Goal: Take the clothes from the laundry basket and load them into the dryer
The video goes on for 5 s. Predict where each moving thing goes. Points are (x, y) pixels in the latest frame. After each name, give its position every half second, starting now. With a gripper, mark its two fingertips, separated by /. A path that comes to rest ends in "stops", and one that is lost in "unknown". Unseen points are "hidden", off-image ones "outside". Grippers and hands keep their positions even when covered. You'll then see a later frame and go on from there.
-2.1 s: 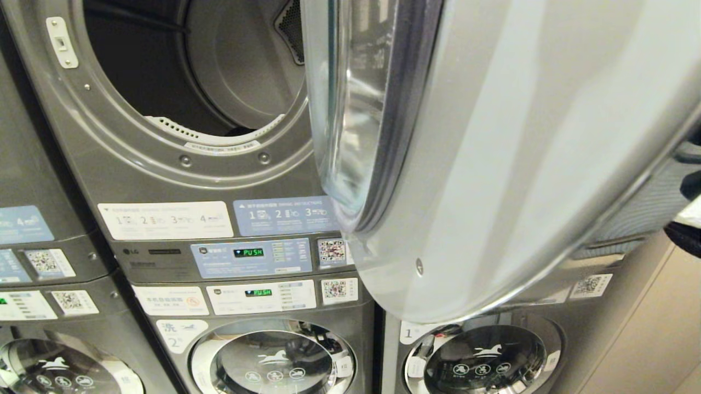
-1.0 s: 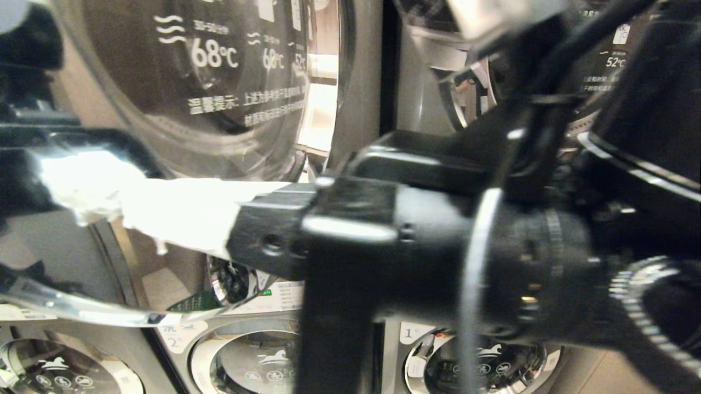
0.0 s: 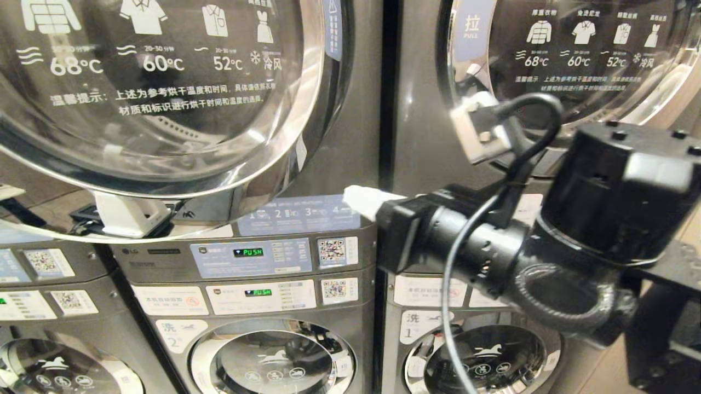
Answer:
round dryer door with chrome rim: (137, 60) (138, 60) (139, 60) (140, 60) (140, 60) (140, 60) (140, 60) (140, 60) (141, 60) (145, 60) (174, 60)

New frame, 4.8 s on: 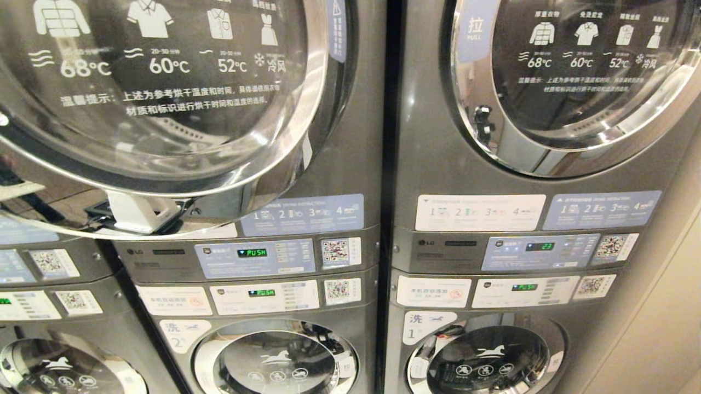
round dryer door with chrome rim: (147, 60) (210, 61) (265, 63) (294, 63) (294, 63) (294, 63) (294, 63) (295, 60) (298, 57) (309, 54) (317, 51)
left gripper: outside outside outside outside outside outside outside outside (128, 16)/(126, 5) (150, 26)/(146, 16) (170, 36)/(166, 27)

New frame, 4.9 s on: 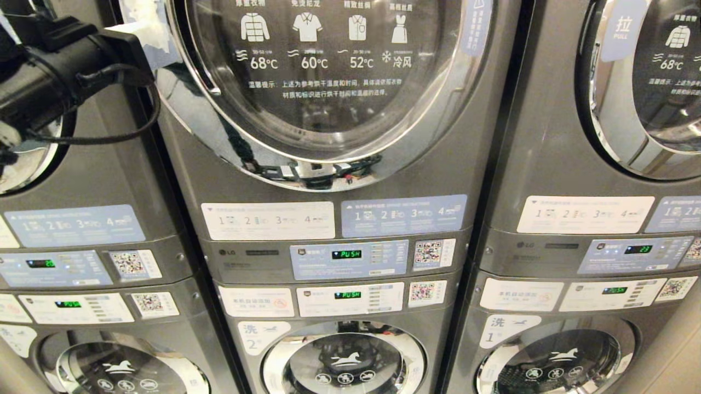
left gripper: (168, 36)/(164, 26) (182, 39)/(178, 30) (190, 41)/(187, 34) (183, 43)/(179, 35) (133, 40)/(129, 30) (83, 37)/(78, 24) (41, 219)/(35, 207) outside outside outside outside

